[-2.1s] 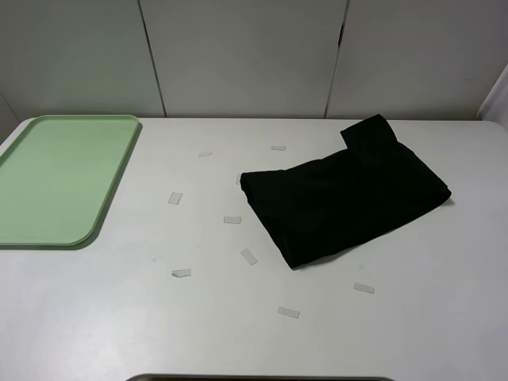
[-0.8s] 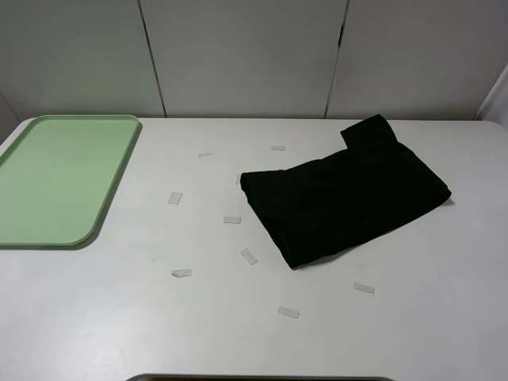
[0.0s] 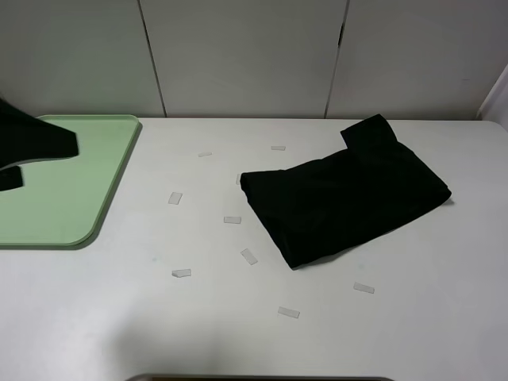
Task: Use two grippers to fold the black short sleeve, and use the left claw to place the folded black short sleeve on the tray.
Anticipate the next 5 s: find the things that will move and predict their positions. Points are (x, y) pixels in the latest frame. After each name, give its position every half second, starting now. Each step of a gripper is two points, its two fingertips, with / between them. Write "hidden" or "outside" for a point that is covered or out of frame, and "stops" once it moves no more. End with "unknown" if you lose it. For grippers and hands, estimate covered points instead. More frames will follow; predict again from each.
left gripper: (77, 144)/(22, 177) (177, 153)/(136, 188) (225, 167)/(182, 199) (271, 181)/(227, 210) (287, 189)/(242, 214) (302, 191)/(257, 213) (310, 187)/(265, 209) (308, 188)/(261, 209) (296, 189)/(246, 205) (294, 195)/(244, 212) (307, 192)/(260, 210)

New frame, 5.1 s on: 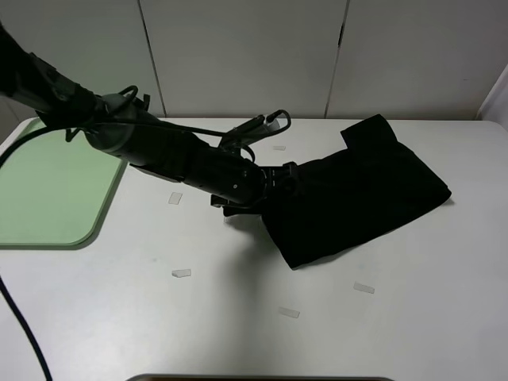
black short sleeve shirt: (343, 194) (347, 196) (317, 199) (248, 211) (255, 211) (290, 203) (308, 195) (318, 193) (328, 190) (336, 188) (338, 185)
left gripper: (310, 190)/(264, 210) (310, 200)/(275, 217) (256, 197)/(250, 203) (180, 197)/(174, 201) (217, 184)/(211, 189) (284, 167)/(279, 172) (316, 151)/(310, 156) (333, 147)/(327, 152) (346, 142)/(341, 148) (364, 148)/(358, 153) (382, 156)/(372, 162)

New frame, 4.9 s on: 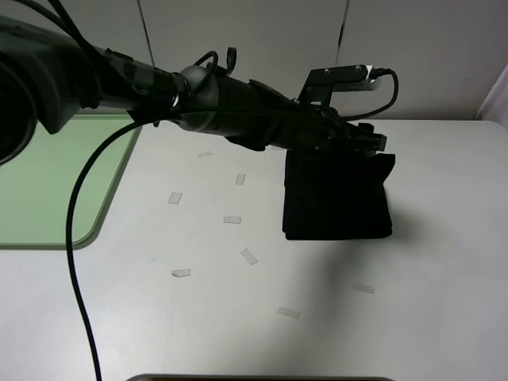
left gripper: (375, 153)/(370, 158) (404, 167)/(379, 176) (410, 131)/(379, 146) (329, 129)/(281, 134) (314, 156)/(267, 168) (305, 177)/(260, 196) (306, 169)/(261, 192) (306, 169)/(260, 190) (305, 169)/(258, 188) (304, 170)/(257, 189) (313, 171)/(268, 190)

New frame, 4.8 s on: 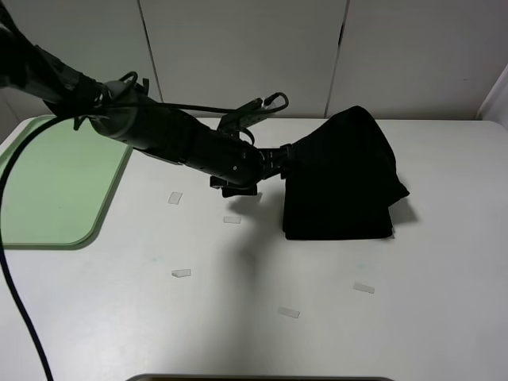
black short sleeve shirt: (343, 179) (343, 179) (347, 179) (350, 181) (298, 178) (208, 171) (120, 172) (58, 169) (44, 168) stops
left gripper: (303, 172)/(257, 190) (328, 169)/(283, 188) (341, 170)/(303, 188) (338, 174)/(322, 184) (285, 161)/(278, 167) (198, 143)/(192, 148) (110, 151)/(104, 156) (46, 146)/(39, 153) (33, 137)/(17, 147) (32, 127)/(6, 142) (65, 117)/(29, 128)

